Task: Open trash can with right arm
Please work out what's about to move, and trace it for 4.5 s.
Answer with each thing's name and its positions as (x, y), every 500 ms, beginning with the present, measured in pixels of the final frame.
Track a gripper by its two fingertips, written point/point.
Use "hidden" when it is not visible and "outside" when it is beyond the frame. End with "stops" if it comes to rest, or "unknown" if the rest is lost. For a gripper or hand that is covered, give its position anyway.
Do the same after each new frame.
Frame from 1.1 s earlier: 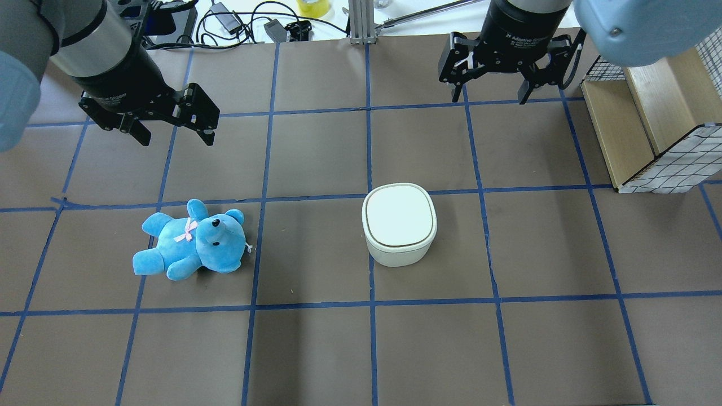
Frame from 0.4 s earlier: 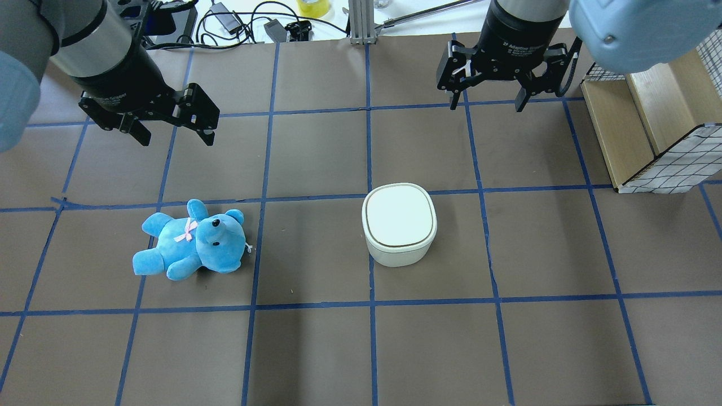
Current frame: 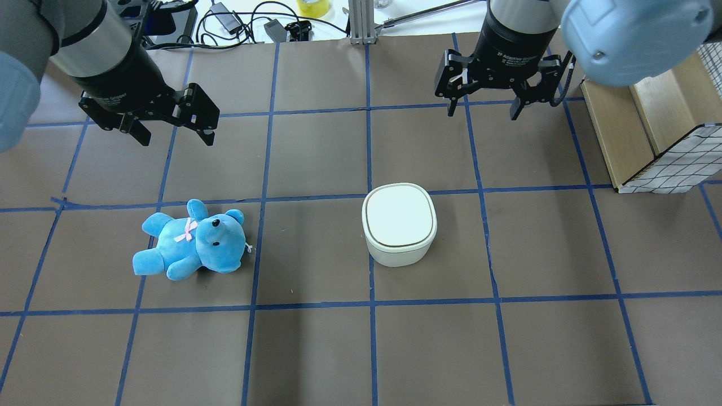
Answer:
white trash can lid: (398, 214) (398, 214) (398, 214) (398, 214) (397, 213) (391, 210) (385, 207) stops
robot's right gripper: (453, 111)/(511, 115) (430, 159)/(446, 160) (418, 203)/(418, 203) (419, 219)/(419, 219) (418, 217)/(419, 217) (409, 166)/(444, 166) (461, 108)/(521, 105) (474, 101)/(535, 98) stops

